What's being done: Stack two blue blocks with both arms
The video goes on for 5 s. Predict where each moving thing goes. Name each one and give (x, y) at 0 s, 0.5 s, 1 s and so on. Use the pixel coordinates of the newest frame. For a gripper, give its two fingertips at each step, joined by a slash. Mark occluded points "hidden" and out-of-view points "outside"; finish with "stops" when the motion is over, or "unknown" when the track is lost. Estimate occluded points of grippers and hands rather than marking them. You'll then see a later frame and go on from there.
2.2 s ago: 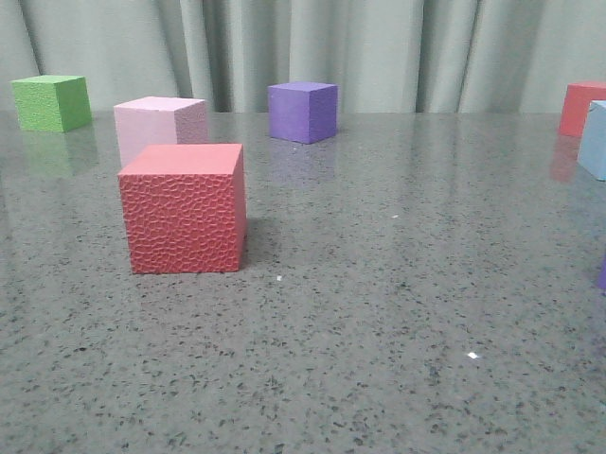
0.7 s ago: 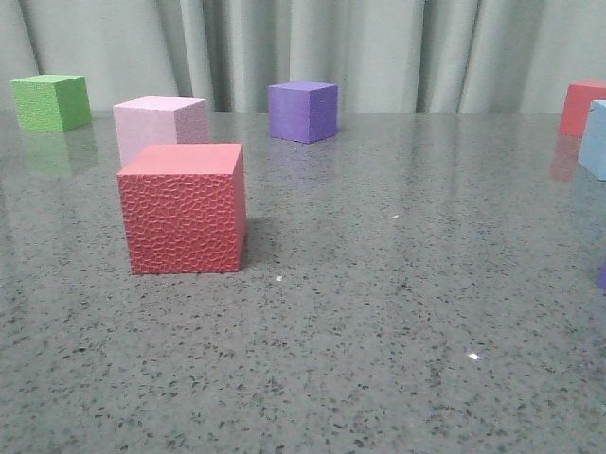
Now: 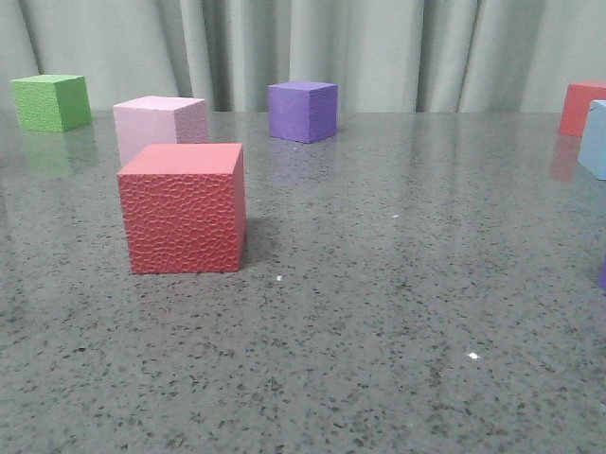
light blue block: (598, 140) (598, 140) (598, 140) (598, 140) (598, 140) (598, 140) (598, 140) (598, 140) (598, 140) (532, 118) (465, 97)
robot's right gripper: outside outside outside outside outside outside outside (596, 128)/outside (588, 140)/outside (598, 132)/outside (473, 49)/(528, 52)

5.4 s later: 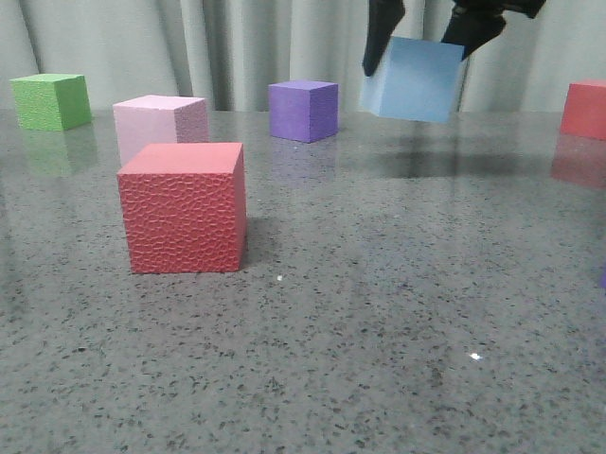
light blue block: (412, 79) (369, 107) (335, 129) (334, 128) (333, 126) (330, 137) stops
robot's right gripper: (365, 81)/(416, 88) (289, 127)/(341, 135) (291, 129)/(342, 138) (290, 127)/(341, 136) (289, 125)/(340, 135) (285, 122)/(341, 133) (281, 102)/(341, 114) (311, 19)/(375, 27) outside outside outside

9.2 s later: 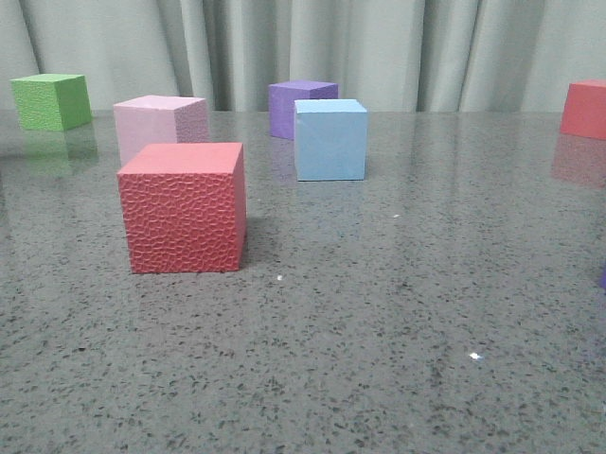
light blue block: hidden hidden hidden hidden hidden hidden (172, 0) (238, 0) (302, 1) (315, 9) (319, 13)
robot's left gripper: outside outside outside outside outside outside outside outside/(232, 0) outside/(305, 7) (293, 2)/(310, 17) (303, 9)/(313, 26)

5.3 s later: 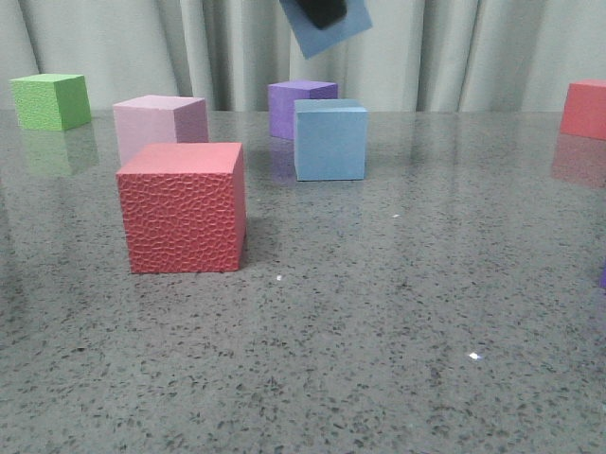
light blue block: (324, 12) (321, 34) (319, 40) (318, 49) (318, 54) (318, 58) (318, 64) (321, 67) stops
robot's left gripper: (305, 12)/(314, 29) (304, 36)/(313, 54) (302, 41)/(311, 59) (302, 48)/(311, 66) (303, 56)/(311, 74) (302, 63)/(310, 81) (302, 70)/(311, 88) (299, 74)/(310, 97) (300, 63)/(312, 91) outside outside

